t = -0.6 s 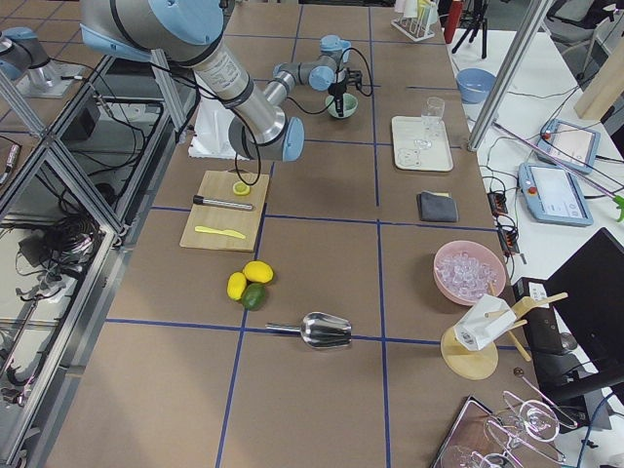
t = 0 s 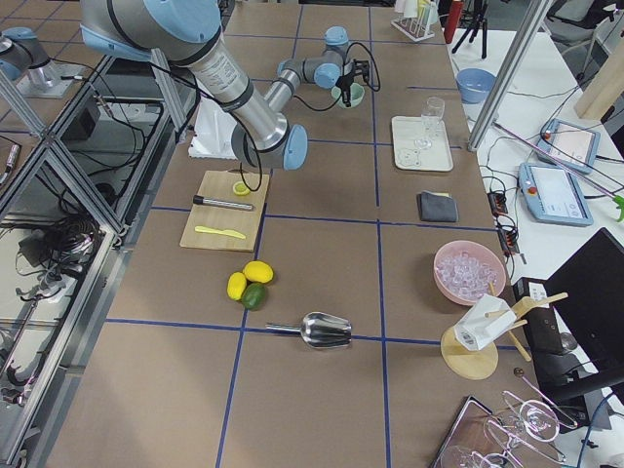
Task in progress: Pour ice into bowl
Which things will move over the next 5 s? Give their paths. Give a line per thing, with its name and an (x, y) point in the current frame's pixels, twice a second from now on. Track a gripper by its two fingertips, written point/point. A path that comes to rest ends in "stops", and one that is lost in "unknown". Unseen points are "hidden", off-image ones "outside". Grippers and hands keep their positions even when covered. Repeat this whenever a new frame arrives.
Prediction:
light green bowl: (348, 94) (357, 134) (366, 175) (353, 221) hidden hidden hidden (339, 238) stops
robot's right gripper: (353, 107)/(353, 108) (373, 130)/(374, 131) (377, 192)/(378, 193) (353, 243)/(354, 244) (350, 264)/(350, 265) (346, 256)/(346, 257) (350, 244)/(354, 262) (368, 266)/(376, 295) (350, 307)/(351, 341) (337, 317)/(336, 353) (320, 326)/(317, 362)

